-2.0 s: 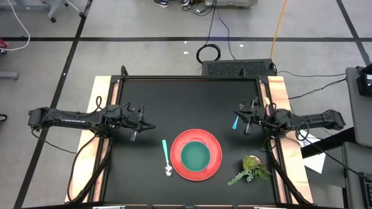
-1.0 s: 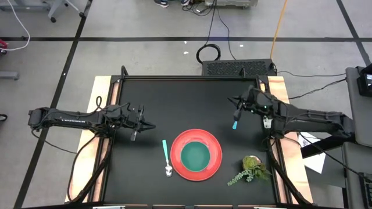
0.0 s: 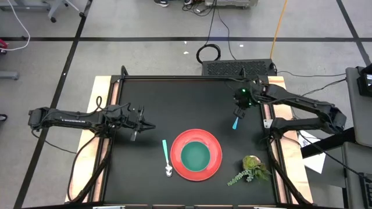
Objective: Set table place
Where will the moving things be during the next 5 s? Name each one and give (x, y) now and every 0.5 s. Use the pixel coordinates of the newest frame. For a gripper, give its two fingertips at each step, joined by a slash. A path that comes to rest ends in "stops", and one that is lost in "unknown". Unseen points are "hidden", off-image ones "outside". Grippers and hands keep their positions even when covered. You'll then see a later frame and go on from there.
right gripper: (234, 99)/(235, 97) (235, 100)/(236, 98) (235, 101)/(237, 99) (234, 105)/(241, 103) (232, 109)/(243, 108) (232, 111)/(244, 111) (232, 112)/(244, 113) (233, 113)/(244, 115) (234, 114)/(243, 115) (235, 114)/(241, 115) (237, 114)/(240, 116)

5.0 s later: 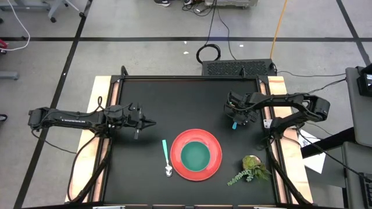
fork with blue handle: (238, 115) (235, 113) (233, 111) (230, 111) (227, 109) (224, 111) (221, 119) (221, 122) (222, 122) (222, 125) (221, 126)
right gripper: (237, 114)/(240, 116) (234, 112)/(237, 114) (231, 110)/(234, 112) (229, 110)/(231, 112) (226, 108)/(228, 110) (222, 111)/(224, 113) (218, 119)/(219, 120) (219, 122)/(219, 123) (221, 121)/(221, 123) (221, 125)/(221, 126) (220, 125)/(220, 127)

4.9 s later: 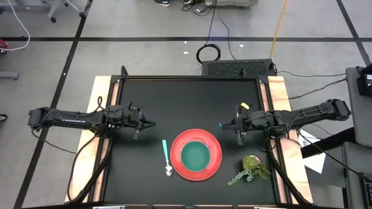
fork with blue handle: (221, 127) (219, 123) (219, 125) (220, 126) (220, 132) (221, 139) (221, 147) (219, 150) (215, 151) stops
right gripper: (221, 126)/(221, 128) (217, 122)/(217, 124) (218, 124)/(219, 126) (219, 126)/(220, 128) (220, 131)/(221, 132) (220, 138)/(221, 139) (221, 144)/(222, 146) (218, 147)/(219, 148) (215, 148)/(216, 150) stops

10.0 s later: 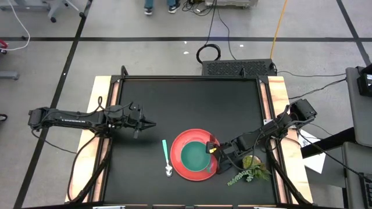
right gripper: (208, 150)/(212, 154) (207, 149)/(213, 154) (208, 149)/(213, 154) (209, 148)/(214, 153) (216, 142)/(219, 146) (223, 129)/(224, 131) (230, 128)/(231, 129) (232, 124)/(232, 125) (234, 120)/(234, 121) stops

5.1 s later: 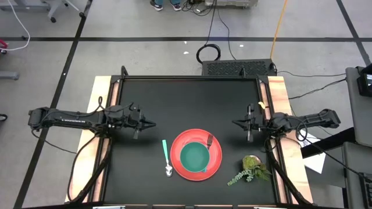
left gripper: (156, 125)/(156, 124) (157, 129)/(158, 128) (158, 134)/(159, 133) (160, 148)/(161, 146) (162, 154)/(164, 151) (160, 156)/(166, 149) (160, 164)/(167, 153) (162, 168)/(169, 157) (163, 169)/(169, 158) (164, 169)/(169, 158) (166, 166)/(168, 161)

